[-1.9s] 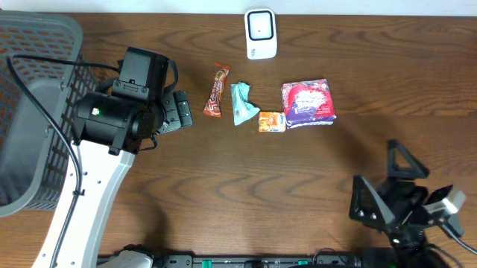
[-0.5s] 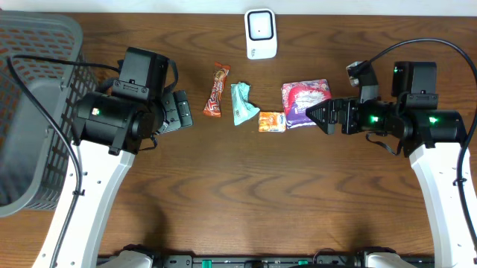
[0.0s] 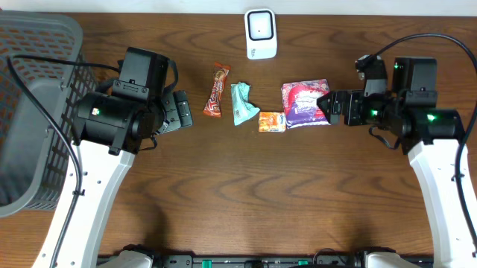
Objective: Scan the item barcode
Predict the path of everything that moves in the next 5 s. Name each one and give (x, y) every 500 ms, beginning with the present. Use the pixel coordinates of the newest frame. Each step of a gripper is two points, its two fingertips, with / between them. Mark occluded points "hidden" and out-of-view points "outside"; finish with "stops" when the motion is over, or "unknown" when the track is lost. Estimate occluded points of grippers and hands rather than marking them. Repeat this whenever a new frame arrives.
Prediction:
purple and pink pack: (308, 103) (308, 103) (308, 103) (305, 105) (303, 106) (300, 108) (303, 112) (353, 93) (354, 111) (331, 109) (315, 108)
small orange packet: (272, 122) (272, 122) (272, 122) (268, 121) (264, 120) (259, 118) stops
right gripper: (317, 103)/(317, 100) (321, 94)/(321, 89) (312, 105)/(316, 101) (310, 105)/(315, 104) (309, 106)/(313, 106) (307, 106)/(312, 109) (311, 115)/(313, 112) (349, 98)/(351, 95) (340, 117)/(346, 114) (306, 118)/(321, 110) (307, 91)/(315, 85)

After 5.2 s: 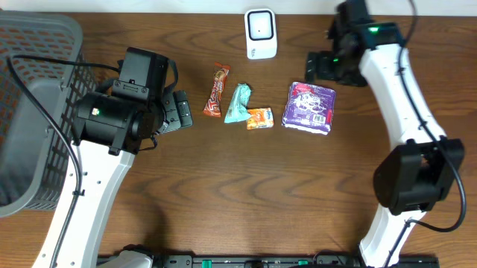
purple and pink pack: (309, 108) (309, 108) (309, 108) (309, 102) (307, 93) (306, 84) (322, 92) (350, 109) (370, 112) (373, 112) (359, 110)
right gripper: (307, 80)/(313, 74) (291, 83)/(298, 80) (281, 106)/(290, 96) (288, 110)/(298, 100) (296, 96)/(303, 91) (304, 82)/(308, 82) (327, 88)/(330, 90) (357, 101)/(364, 106) (368, 94)/(391, 106) (371, 96)/(391, 105) (360, 102)/(373, 106)

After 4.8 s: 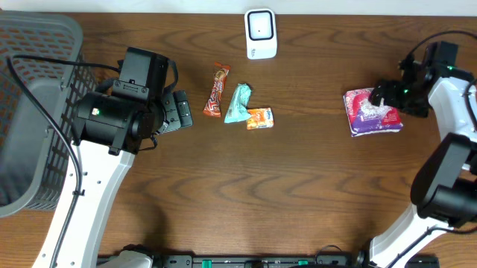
purple and pink pack: (373, 112) (339, 109) (301, 62) (268, 29) (297, 23) (364, 52) (425, 98) (432, 103) (432, 103) (446, 100) hidden
right gripper: (370, 100)/(388, 105) (345, 105)/(350, 107) (309, 63)/(312, 66) (276, 32)/(278, 35) (305, 28)/(308, 30) (373, 55)/(375, 59) (432, 87)/(438, 95) (413, 92)/(430, 107) (394, 103)/(406, 112) (411, 103)/(419, 110) (388, 82)/(400, 95)

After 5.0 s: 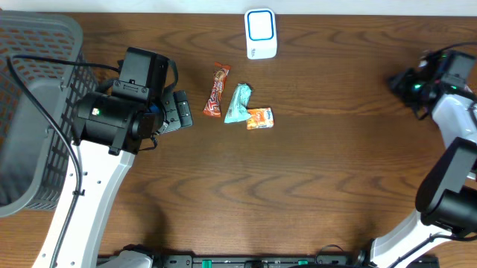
small orange packet: (259, 118) (259, 118) (259, 118) (257, 122) (262, 132) (261, 145) (260, 158) (260, 163) (260, 164) (258, 166) (257, 167)
right gripper: (388, 82)/(400, 95) (292, 101)/(317, 113) (247, 104)/(252, 95) (257, 117)/(262, 118) (270, 124)/(274, 124) (271, 132)/(278, 131) (272, 140)/(282, 139) (264, 150)/(274, 149) (257, 159)/(265, 157) (259, 163)/(264, 162) (258, 163)/(263, 161)

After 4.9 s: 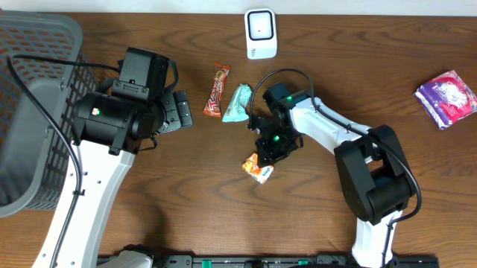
small orange packet: (258, 168) (254, 163) (265, 82) (268, 2) hidden hidden hidden hidden hidden hidden (411, 89)
right gripper: (259, 165)/(263, 162) (257, 159)/(261, 157) (263, 84)/(262, 74) (262, 7)/(269, 4) (257, 5)/(265, 3) (256, 9)/(265, 8) (308, 37)/(317, 34) (373, 70)/(382, 66) (381, 73)/(388, 65) (352, 56)/(353, 41) (267, 80)/(256, 69)

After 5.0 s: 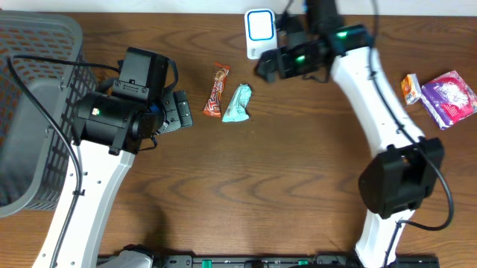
teal packet: (238, 104) (238, 104) (241, 105) (292, 103) hidden (303, 121) (303, 121) (303, 121) (302, 122) (295, 113) (282, 58)
right gripper: (267, 80)/(256, 69) (239, 93)/(245, 87) (236, 102)/(242, 100) (282, 101)/(287, 99) (295, 117)/(299, 113) (276, 112)/(306, 105) (284, 100)/(323, 96) (299, 103)/(335, 104) (297, 116)/(323, 118) (293, 117)/(299, 116) (281, 59)/(284, 57)

